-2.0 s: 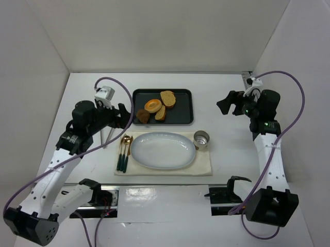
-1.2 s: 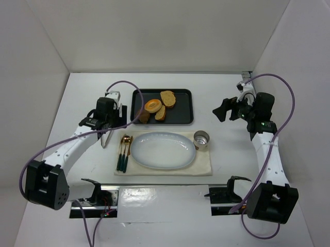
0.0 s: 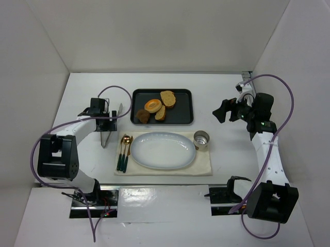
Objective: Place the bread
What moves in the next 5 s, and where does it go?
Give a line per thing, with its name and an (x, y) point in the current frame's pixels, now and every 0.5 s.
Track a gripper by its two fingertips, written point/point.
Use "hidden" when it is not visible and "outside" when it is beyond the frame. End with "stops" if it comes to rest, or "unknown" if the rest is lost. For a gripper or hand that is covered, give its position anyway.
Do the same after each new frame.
metal tongs: (107, 125) (107, 125) (107, 124) (109, 105) (119, 106) (128, 117) (130, 122) (139, 126) (145, 127) (149, 124) (150, 123)
left gripper: (97, 116)/(114, 112) (95, 122)/(114, 120) (102, 122)/(110, 122) (105, 104)/(111, 104) (115, 106)/(121, 108) (124, 115)/(128, 120) (127, 120)/(131, 125) (135, 124)/(139, 129) (142, 125)/(146, 130) (146, 122)/(150, 127) (147, 122)/(152, 127)

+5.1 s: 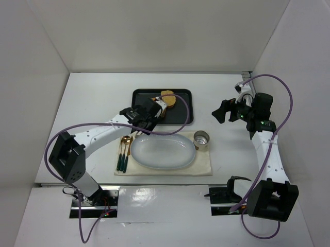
metal tongs: (151, 123) (150, 125) (150, 122) (147, 137) (142, 156) (140, 157) (140, 136) (139, 121) (131, 108) (126, 107) (98, 109)
small bread slice: (162, 111) hidden (168, 108) (167, 125) (164, 148) (165, 151) stops
left gripper: (147, 122)/(152, 127) (146, 123)/(152, 129) (145, 122)/(150, 128) (142, 135)/(145, 142) (139, 152)/(140, 161) (137, 152)/(139, 161) (134, 135)/(137, 144) (133, 121)/(137, 129) (125, 109)/(130, 116) (120, 107)/(126, 113) (95, 108)/(102, 109)

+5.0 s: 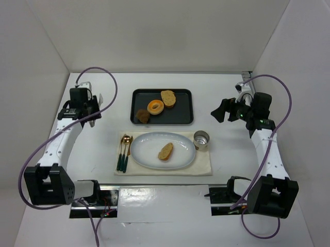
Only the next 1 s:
metal tongs: (96, 109) (96, 117) (98, 125)
left gripper: (92, 108)/(100, 109) (93, 116)/(102, 116) (89, 122)/(106, 120)

